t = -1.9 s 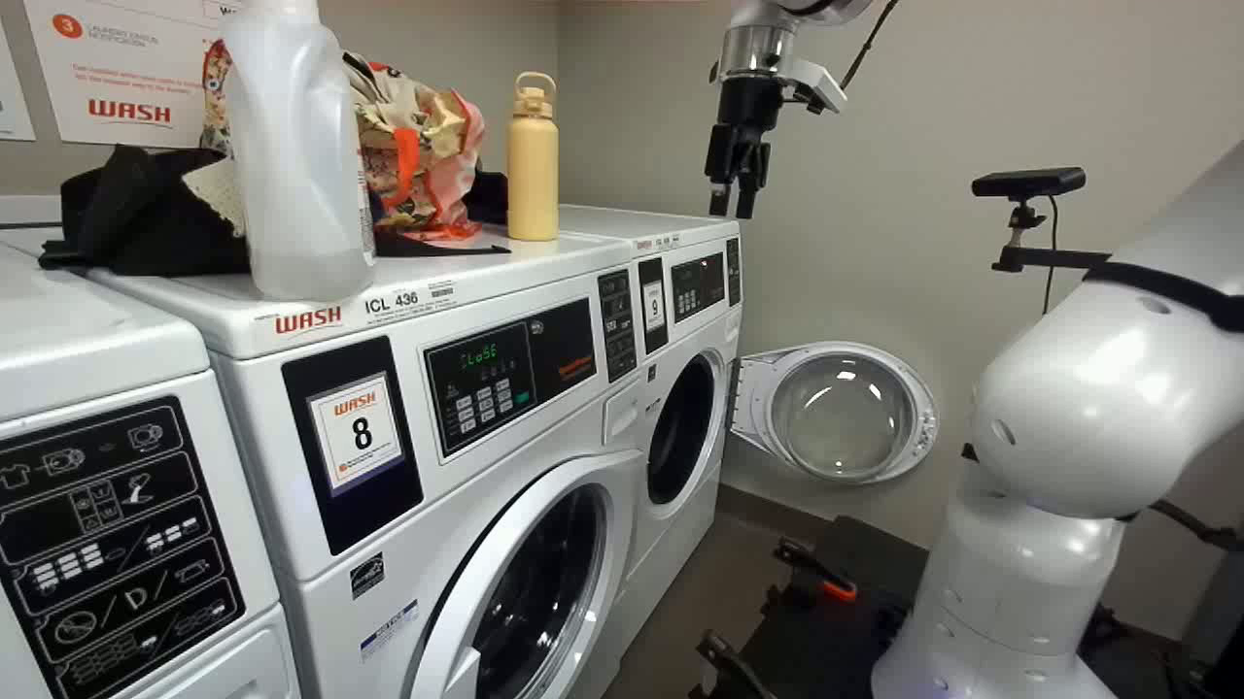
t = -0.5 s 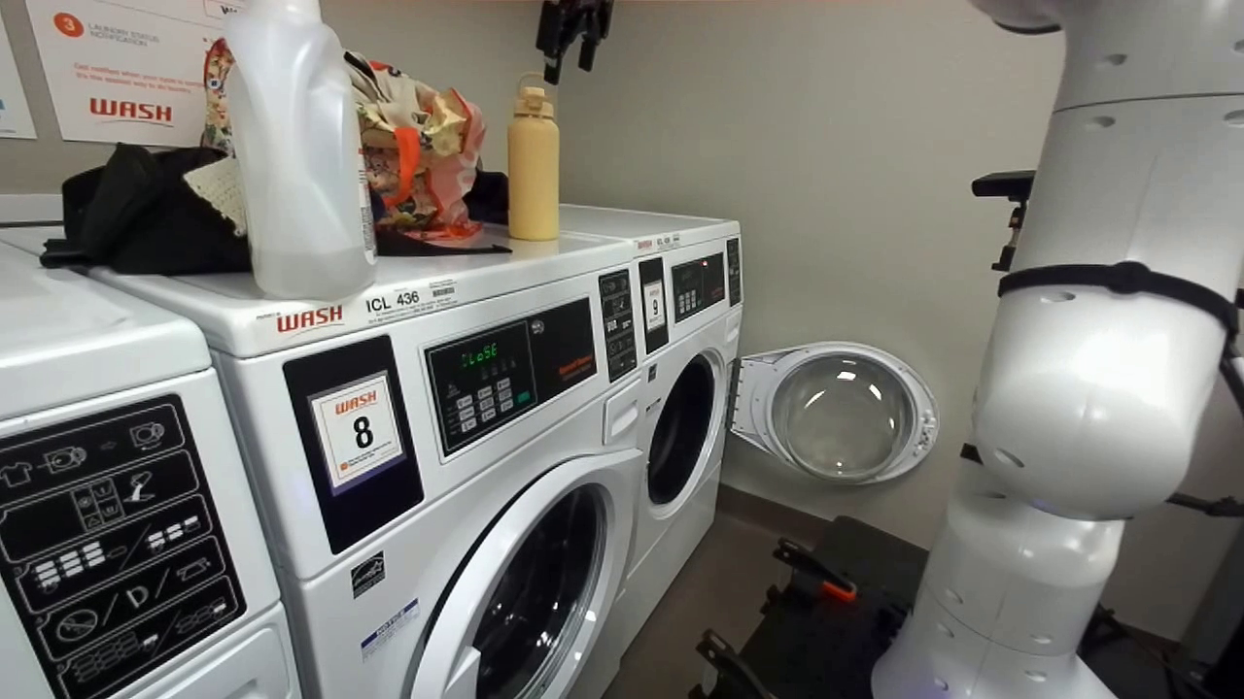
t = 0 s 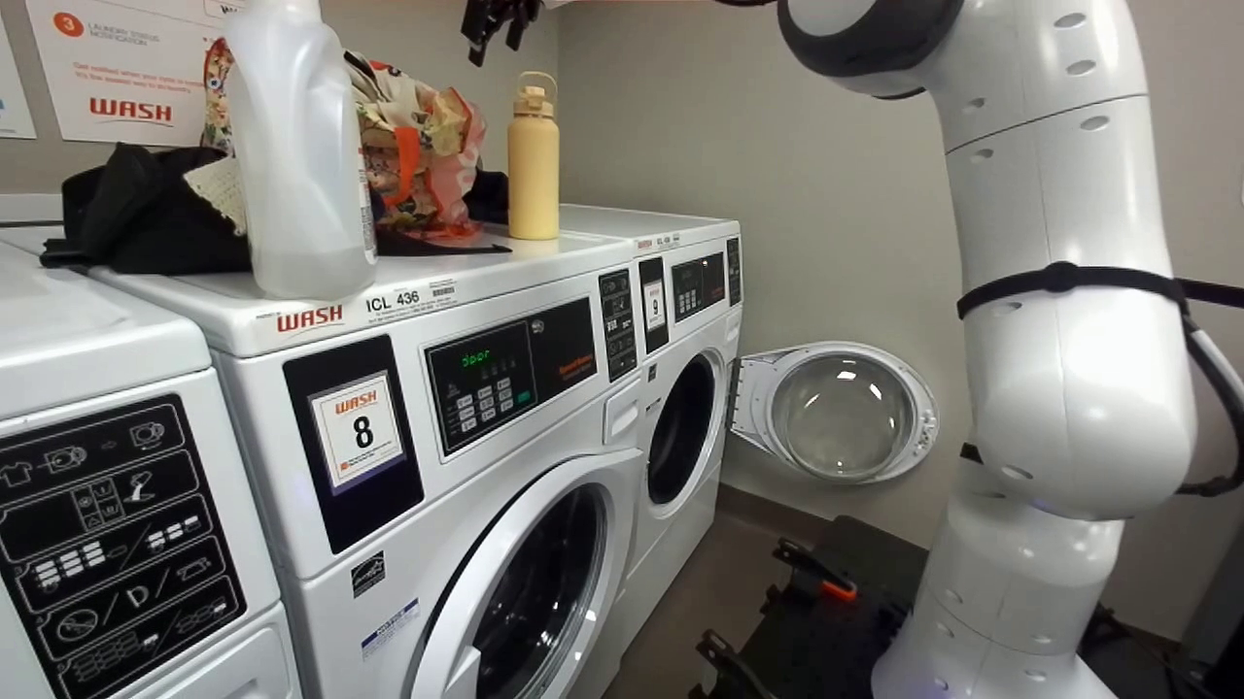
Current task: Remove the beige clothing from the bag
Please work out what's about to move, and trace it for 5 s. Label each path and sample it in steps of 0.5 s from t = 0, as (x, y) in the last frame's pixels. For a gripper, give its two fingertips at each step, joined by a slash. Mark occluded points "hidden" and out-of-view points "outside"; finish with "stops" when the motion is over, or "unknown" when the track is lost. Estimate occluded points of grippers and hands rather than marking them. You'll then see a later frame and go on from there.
beige clothing: hidden hidden hidden hidden hidden hidden hidden (369, 144) (373, 123) (377, 97) (384, 77)
gripper: (511, 47)/(479, 62) (456, 17)/(421, 33) (414, 48)/(376, 60) (401, 83)/(363, 95) (397, 103)/(359, 115) (392, 123)/(361, 132) (384, 136)/(375, 138) (380, 124)/(377, 124) (376, 30)/(373, 30) outside outside

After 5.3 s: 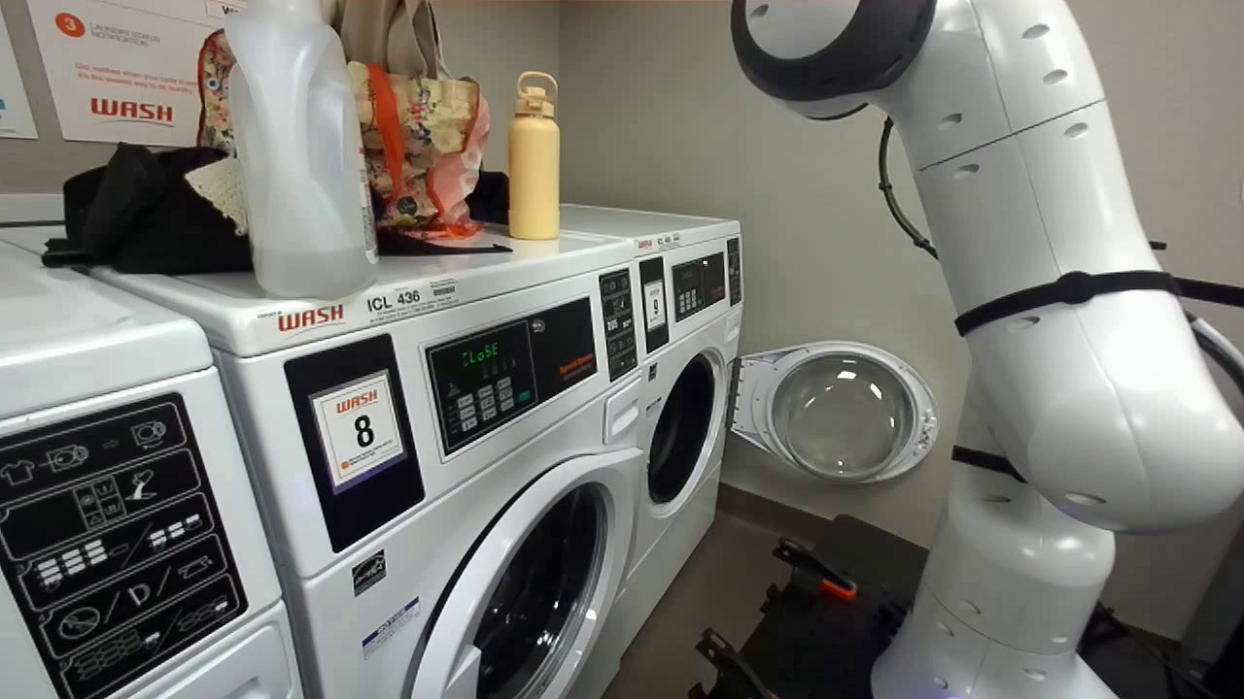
beige clothing: (391, 70) (411, 59) (427, 67) (422, 102) (418, 135) (415, 140) stops
gripper: outside outside outside (496, 79)/(494, 77) (479, 162)/(477, 162) (487, 157)/(469, 159) (500, 32)/(457, 33) (455, 9)/(408, 12) (415, 75)/(369, 78) (398, 102)/(371, 104) (385, 89)/(379, 89)

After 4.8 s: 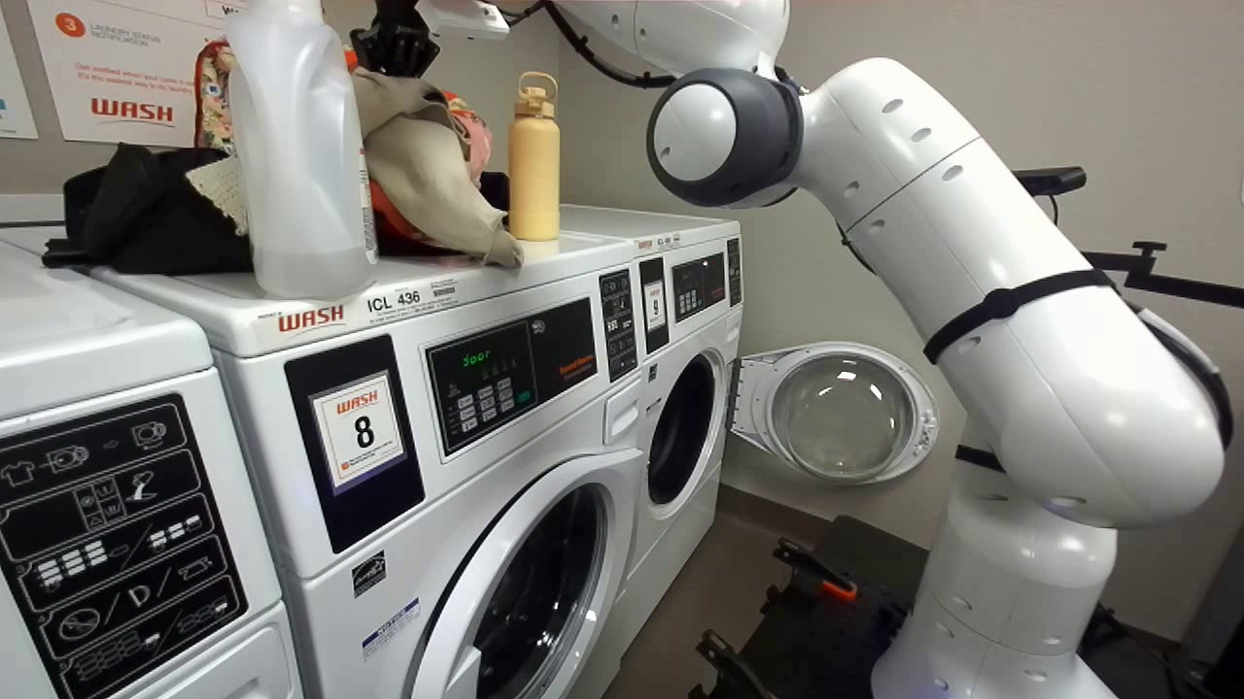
beige clothing: (412, 157) (416, 135) (432, 114) (458, 108) (480, 117) (477, 160) (461, 197) (453, 210) (460, 206) stops
gripper: (389, 101)/(377, 101) (387, 46)/(382, 46) (423, 1)/outside outside outside (504, 67)/(500, 64) (469, 148)/(465, 146) (451, 173)/(438, 173) (472, 124)/(436, 127) (465, 57)/(420, 60) (439, 86)/(396, 94)

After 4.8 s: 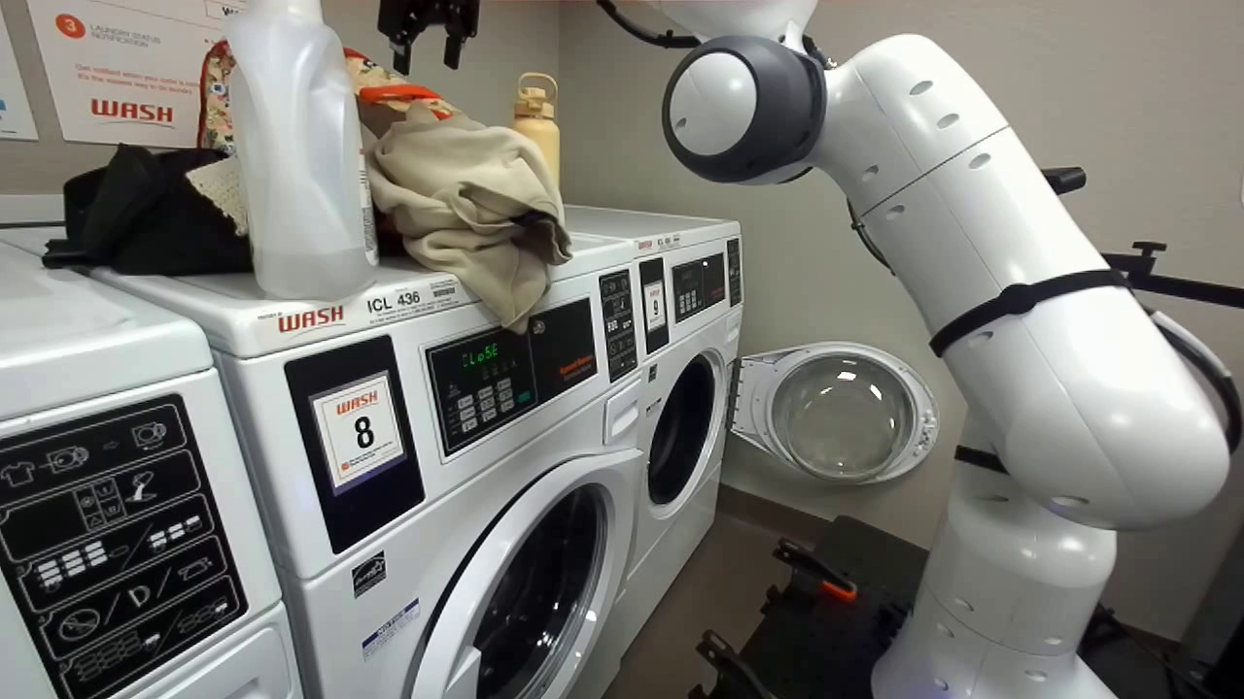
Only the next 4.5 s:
beige clothing: (468, 202) (468, 202) (468, 206) (470, 192) (471, 178) (474, 170) (479, 183) (485, 198) stops
gripper: (448, 64)/(403, 69) (438, 124)/(397, 135) (427, 139)/(406, 145) (422, 106)/(418, 107) (444, 30)/(441, 30) outside (495, 17)/(491, 17) (463, 114)/(460, 114) (464, 157)/(452, 157) (486, 105)/(450, 101)

